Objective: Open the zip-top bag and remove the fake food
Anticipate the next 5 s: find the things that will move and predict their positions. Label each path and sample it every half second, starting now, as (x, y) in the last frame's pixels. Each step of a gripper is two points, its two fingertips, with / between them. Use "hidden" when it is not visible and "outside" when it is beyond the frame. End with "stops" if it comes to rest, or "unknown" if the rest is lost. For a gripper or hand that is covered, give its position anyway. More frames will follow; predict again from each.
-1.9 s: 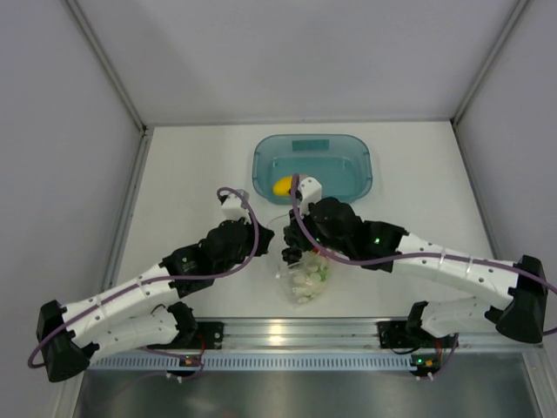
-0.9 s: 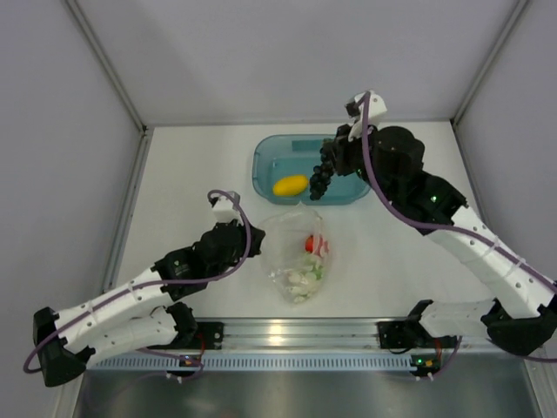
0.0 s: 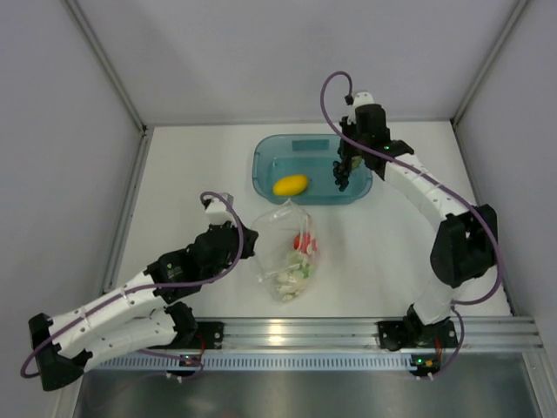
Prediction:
clear zip-top bag: (286, 248) (290, 249) (292, 250) (294, 252) (290, 253) (290, 255) (298, 256) (306, 262) (306, 266) stops
dark grape bunch: (345, 169) (325, 178) (317, 175) stops
white cauliflower with green leaves: (294, 275) (295, 275) (296, 274) (295, 273) (292, 274) (295, 273) (302, 270) (307, 275) (307, 279) (306, 282) (308, 275)
robot's left gripper: (256, 233)/(256, 233) (261, 232)/(261, 232) (266, 229)/(266, 229) (271, 225)/(271, 225) (268, 227)/(268, 227) (263, 230)/(263, 230) (264, 229)/(264, 229) (287, 240)/(287, 240) (287, 241)/(287, 241) (279, 243)/(279, 243) (277, 242)/(277, 242)
robot's right gripper: (342, 143)/(345, 143) (327, 158)/(350, 155) (323, 156)/(350, 154) (301, 198)/(317, 194) (292, 227)/(306, 222) (279, 245)/(290, 241) (291, 228)/(304, 223) (297, 257)/(314, 250) (293, 270)/(318, 262) (295, 268)/(305, 265) (300, 263)/(310, 260)

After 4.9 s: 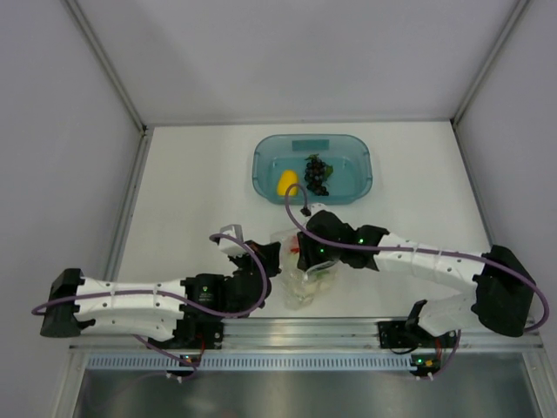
clear zip-top bag: (304, 267) (306, 262) (303, 254) (294, 252) (293, 253) (289, 247) (286, 249) (288, 252) (290, 253) stops
white cauliflower with green leaves: (309, 279) (305, 260) (310, 245) (312, 239) (320, 216) (345, 171) (341, 160) (342, 164) (341, 175) hidden (347, 174)
red apple: (298, 246) hidden hidden (292, 236) (292, 236) (289, 236) (285, 244) (279, 251) (284, 249) stops
robot's left gripper: (277, 242)/(277, 242) (288, 238)/(288, 238) (287, 237)/(287, 237) (277, 234)/(277, 234) (275, 237)/(275, 237) (268, 237)/(268, 237) (264, 236)/(264, 236) (269, 239)/(269, 239) (276, 240)/(276, 240) (276, 237)/(276, 237) (277, 234)/(277, 234)
robot's right gripper: (300, 265)/(310, 261) (291, 249)/(302, 245) (303, 241)/(313, 236) (309, 238)/(320, 232) (319, 212)/(329, 207) (350, 162)/(360, 163) (345, 149)/(354, 150) (343, 157)/(352, 158) (335, 155)/(362, 159) (342, 150)/(361, 151) (300, 215)/(310, 210)

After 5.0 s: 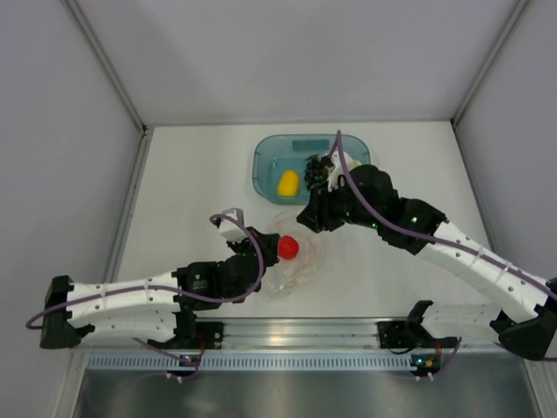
clear zip-top bag: (293, 253) (290, 255) (289, 258) (290, 262) (295, 268) (307, 273) (312, 276) (314, 274) (314, 270) (311, 267) (321, 261)
red apple: (287, 247) (285, 247) (282, 250) (282, 257) (289, 261) (302, 267) (308, 270) (313, 267) (314, 262) (297, 259) (290, 247)
robot's left gripper: (277, 234)/(277, 234) (270, 235)/(270, 235) (267, 237)/(267, 237) (263, 240)/(263, 240) (266, 245)/(266, 245) (278, 247)/(278, 247) (285, 247)/(285, 247) (290, 241)/(290, 241) (288, 238)/(288, 238) (265, 245)/(265, 245) (275, 240)/(275, 240)
robot's right gripper: (298, 218)/(308, 213) (281, 229)/(289, 227) (271, 239)/(285, 236) (268, 246)/(287, 240) (276, 258)/(298, 250) (289, 268)/(312, 258) (299, 272)/(313, 265) (304, 266)/(318, 259) (306, 259)/(321, 251) (291, 258)/(305, 251) (285, 245)/(297, 236)

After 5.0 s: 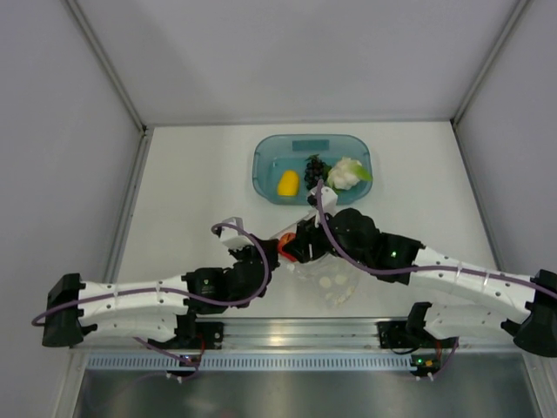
clear zip-top bag: (321, 261) (315, 241) (300, 245) (293, 245) (251, 236) (228, 231) (203, 226) (184, 220) (184, 206) (187, 199) (175, 188)
red apple: (290, 246) (284, 236) (284, 229) (314, 169) (324, 155) (295, 156) (284, 160) (279, 164) stops
robot's left gripper: (275, 240)/(275, 240) (273, 240)/(273, 240) (263, 238)/(263, 238) (252, 240)/(252, 240) (223, 225)/(223, 225) (196, 213)/(196, 213) (166, 210)/(166, 210) (155, 193)/(155, 193) (169, 179)/(183, 167) (166, 165)/(191, 143) (163, 202)/(195, 189)
robot's right gripper: (285, 244)/(297, 236) (281, 232)/(293, 225) (273, 232)/(279, 226) (310, 169)/(321, 168) (320, 148)/(334, 149) (283, 144)/(307, 144) (298, 153)/(326, 151) (351, 173)/(383, 174) (361, 193)/(393, 193) (368, 190)/(401, 191) (398, 188)/(436, 189)

